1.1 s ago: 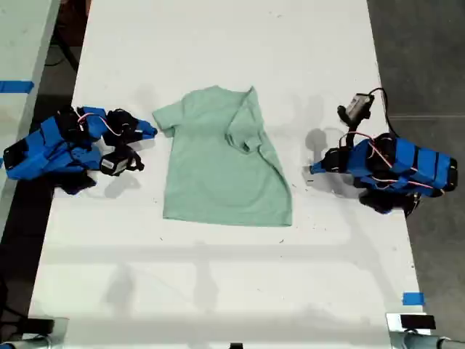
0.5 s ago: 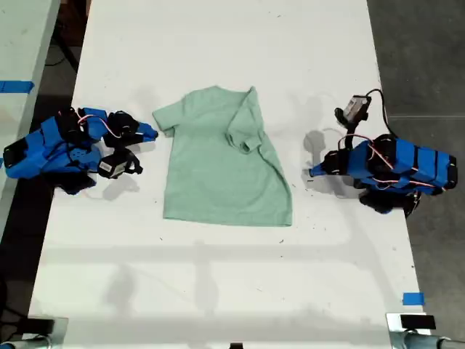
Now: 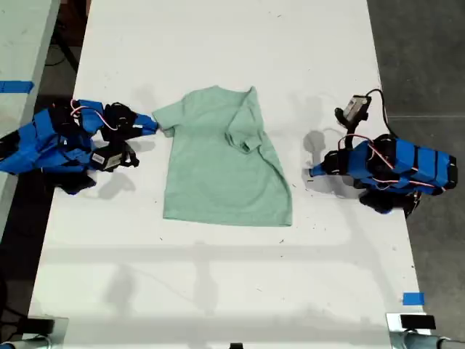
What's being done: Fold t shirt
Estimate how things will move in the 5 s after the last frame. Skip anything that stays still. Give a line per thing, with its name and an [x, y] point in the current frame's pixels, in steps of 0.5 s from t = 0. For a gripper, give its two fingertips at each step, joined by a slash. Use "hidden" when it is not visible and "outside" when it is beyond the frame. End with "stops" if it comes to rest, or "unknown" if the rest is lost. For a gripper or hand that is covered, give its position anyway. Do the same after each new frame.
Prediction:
robot's left gripper: [157, 131]/[158, 130] [146, 104]/[156, 99] [150, 111]/[162, 106] [159, 125]/[166, 122] [164, 116]/[164, 116] [196, 101]/[196, 101] [217, 103]/[217, 103] [223, 121]/[234, 119] [201, 100]/[210, 96] [149, 121]/[150, 121] [154, 134]/[154, 134]

